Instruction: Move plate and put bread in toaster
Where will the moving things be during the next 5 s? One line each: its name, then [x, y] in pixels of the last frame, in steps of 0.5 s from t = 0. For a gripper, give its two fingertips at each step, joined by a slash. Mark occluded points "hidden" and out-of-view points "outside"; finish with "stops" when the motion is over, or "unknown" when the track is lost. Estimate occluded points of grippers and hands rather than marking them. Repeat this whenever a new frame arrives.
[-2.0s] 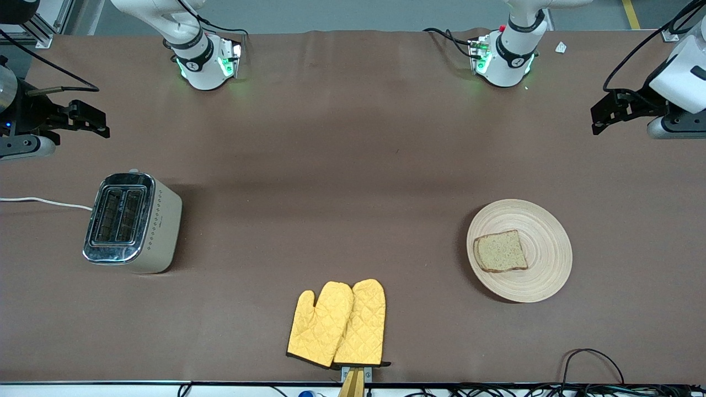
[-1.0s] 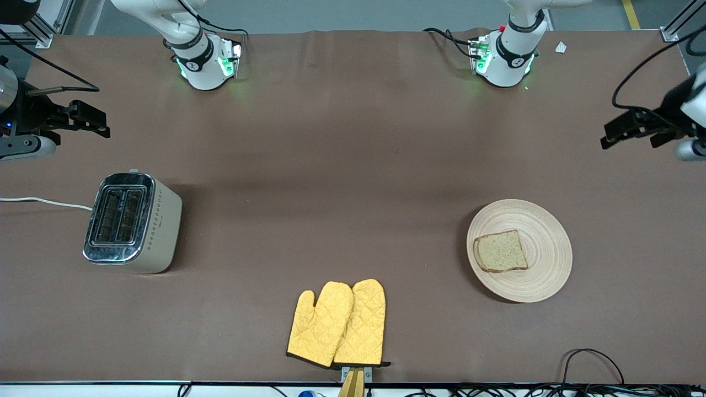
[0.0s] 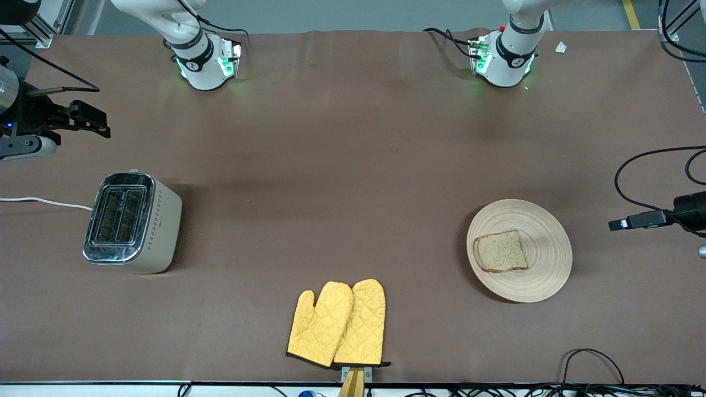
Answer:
round wooden plate: [520, 250] [520, 250] [520, 250] [520, 250] [520, 250] [518, 250] [498, 248] [435, 237] [373, 226] [324, 217] [325, 218]
slice of bread: [500, 251] [500, 251] [500, 251] [500, 251] [500, 251] [498, 251] [478, 249] [416, 237] [355, 225] [306, 215] [308, 217]
robot's left gripper: [611, 227]/[624, 226] [583, 236]/[588, 236] [574, 242]/[578, 243] [570, 248]/[574, 249] [564, 250]/[567, 251] [563, 249]/[563, 250] [547, 247]/[547, 247] [481, 242]/[482, 243] [393, 232]/[394, 233] [366, 224]/[367, 225] [368, 227]/[376, 230]
robot's right gripper: [62, 140]/[108, 133] [62, 140]/[108, 133] [62, 140]/[108, 133] [63, 140]/[108, 133] [63, 140]/[109, 133] [63, 140]/[109, 133] [63, 140]/[109, 134] [63, 140]/[109, 133] [63, 140]/[108, 134] [78, 147]/[121, 139] [147, 171]/[185, 169]

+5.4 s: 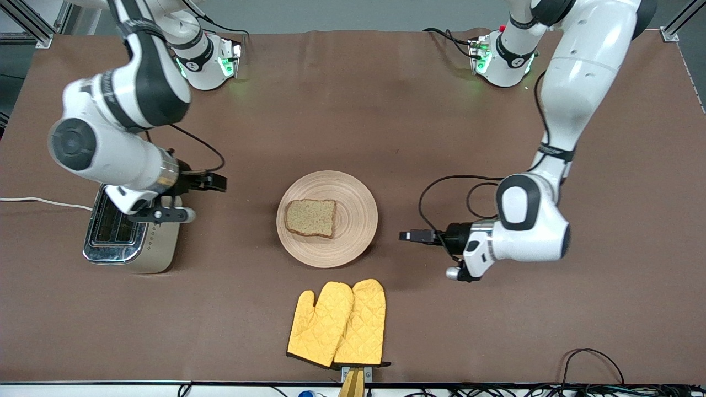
slice of bread: [310, 218] [310, 218] [310, 218] [310, 218] [310, 218] [310, 218] [310, 218] [311, 218] [312, 218] [293, 212] [252, 204]
robot's left gripper: [400, 235]/[417, 238] [445, 226]/[474, 229] [507, 202]/[548, 202] [580, 172]/[627, 166] [592, 159]/[639, 151] [593, 158]/[641, 150] [590, 139]/[638, 134] [586, 130]/[634, 126] stops
robot's right gripper: [187, 188]/[222, 188] [236, 199]/[268, 200] [263, 205]/[292, 208] [272, 203]/[300, 208] [272, 206]/[292, 210] [276, 208]/[291, 211] [282, 208]/[296, 211] [286, 210]/[294, 212] [289, 211]/[290, 211] [278, 202]/[279, 202] [241, 187]/[242, 188]

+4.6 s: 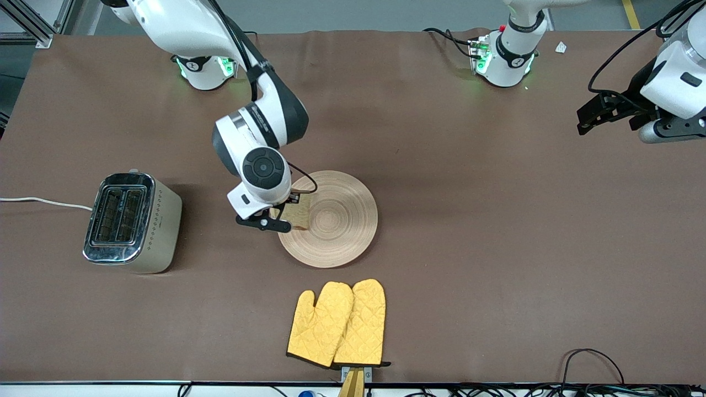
slice of bread: [288, 211] [243, 203] [183, 198] hidden hidden [110, 206] [111, 207] [112, 209] hidden hidden hidden
robot's right gripper: [273, 198]/[274, 199] [229, 185]/[230, 185] [159, 177]/[160, 178] [98, 184]/[99, 184] [95, 187]/[96, 188] [87, 193]/[88, 194] [91, 198]/[92, 199] [93, 202]/[94, 203] [102, 206]/[103, 206] [100, 199]/[127, 207] [121, 198]/[160, 210]

